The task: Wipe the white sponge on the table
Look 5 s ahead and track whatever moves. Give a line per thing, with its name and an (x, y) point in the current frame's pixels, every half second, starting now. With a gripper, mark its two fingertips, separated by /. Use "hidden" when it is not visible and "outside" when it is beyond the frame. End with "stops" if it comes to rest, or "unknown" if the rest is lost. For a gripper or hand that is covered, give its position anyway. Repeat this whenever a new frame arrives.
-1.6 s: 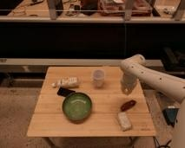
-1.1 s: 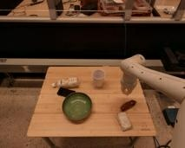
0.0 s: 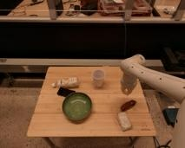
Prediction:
white sponge: (124, 121) (124, 121) (124, 121) (124, 121) (124, 121) (124, 121) (124, 121) (124, 121) (123, 122) (121, 123) (121, 123)
robot's right gripper: (126, 93)/(123, 92) (126, 93)/(123, 92) (126, 94)/(124, 93) (135, 107)/(134, 107) (139, 108)/(127, 109) (137, 116)/(121, 121) (133, 118)/(118, 126) (130, 117)/(115, 125) (127, 117)/(116, 122) (122, 120)/(119, 121) (120, 120)/(117, 121)

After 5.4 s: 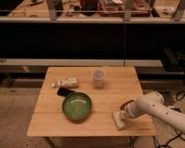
white sponge: (119, 120) (123, 115) (121, 110) (118, 105) (112, 109) (107, 120) (113, 126) (122, 118) (118, 109) (110, 111) (109, 114)
robot's right gripper: (122, 116)/(120, 117) (127, 111)/(124, 111) (126, 107)/(123, 107) (121, 102)/(118, 102) (113, 107)/(110, 107) (107, 118)/(105, 120) (118, 123)/(115, 125) (128, 112)/(125, 112) (121, 104)/(119, 104) (111, 106)/(109, 107) (107, 118)/(105, 120)

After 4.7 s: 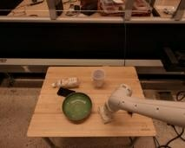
white sponge: (105, 115) (112, 114) (118, 114) (122, 114) (114, 116) (105, 118) (111, 119) (119, 119) (117, 115) (112, 108) (103, 117)
robot's right gripper: (108, 110)/(105, 112) (110, 122)/(107, 123) (123, 118)/(120, 119) (125, 108)/(123, 109) (116, 103)/(113, 104) (107, 111)/(104, 112) (110, 121)/(107, 123) (122, 117)/(119, 118) (123, 108)/(120, 109) (114, 105)/(112, 106) (105, 113)/(103, 114)

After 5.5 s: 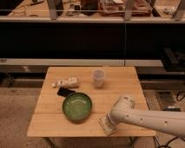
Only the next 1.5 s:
white sponge: (108, 126) (119, 117) (117, 110) (108, 112)
robot's right gripper: (110, 121)/(107, 123) (125, 113)/(122, 114) (121, 106)/(118, 106) (108, 107)/(105, 108)

